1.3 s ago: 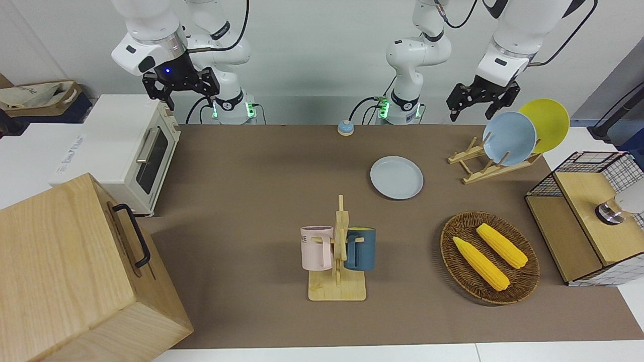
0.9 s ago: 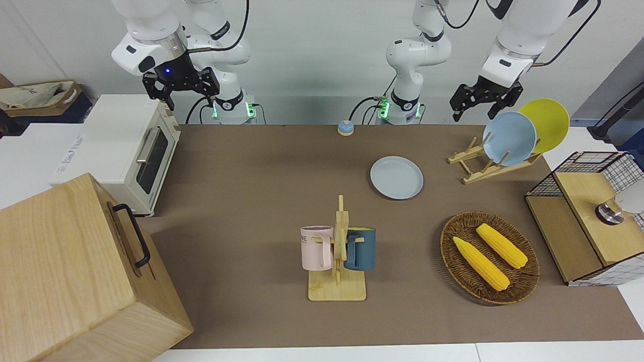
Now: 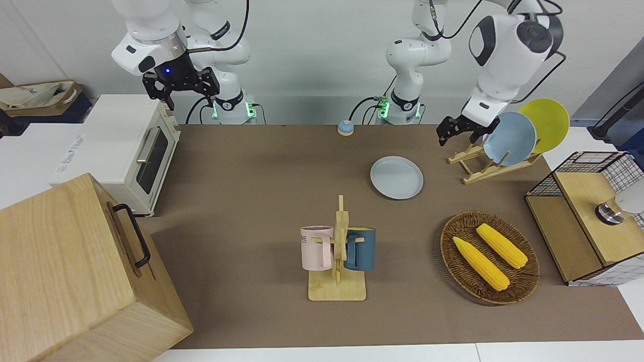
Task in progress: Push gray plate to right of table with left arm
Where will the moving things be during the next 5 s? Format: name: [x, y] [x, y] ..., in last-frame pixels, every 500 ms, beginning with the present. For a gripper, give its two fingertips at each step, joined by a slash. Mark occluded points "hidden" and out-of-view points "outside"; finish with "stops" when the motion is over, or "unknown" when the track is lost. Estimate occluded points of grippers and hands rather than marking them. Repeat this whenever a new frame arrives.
gray plate: [396, 177] [396, 177] [396, 177] [396, 177] [395, 177] [393, 177] [368, 185] [339, 188] [313, 186] [303, 181] [302, 181]
robot's left gripper: [442, 144]/[470, 141] [414, 167]/[438, 164] [407, 176]/[427, 173] [414, 175]/[418, 175] [416, 174]/[416, 174] [416, 174]/[416, 174] [390, 180]/[390, 180] [355, 179]/[355, 179] [331, 175]/[331, 175] [323, 171]/[323, 171] [317, 175]/[332, 166]

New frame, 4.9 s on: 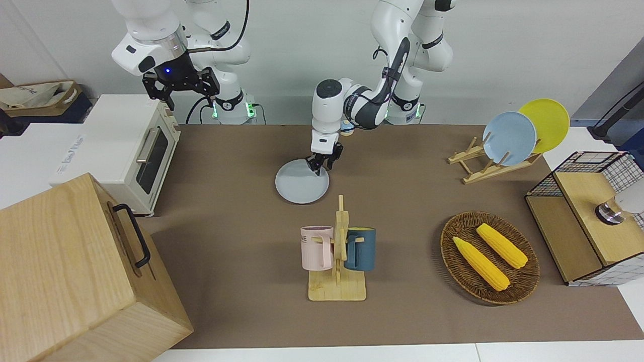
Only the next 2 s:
robot's left gripper: [318, 174]/[329, 169] [322, 173]/[343, 163] [366, 163]/[392, 157] [408, 150]/[436, 146] [431, 136]/[462, 135]

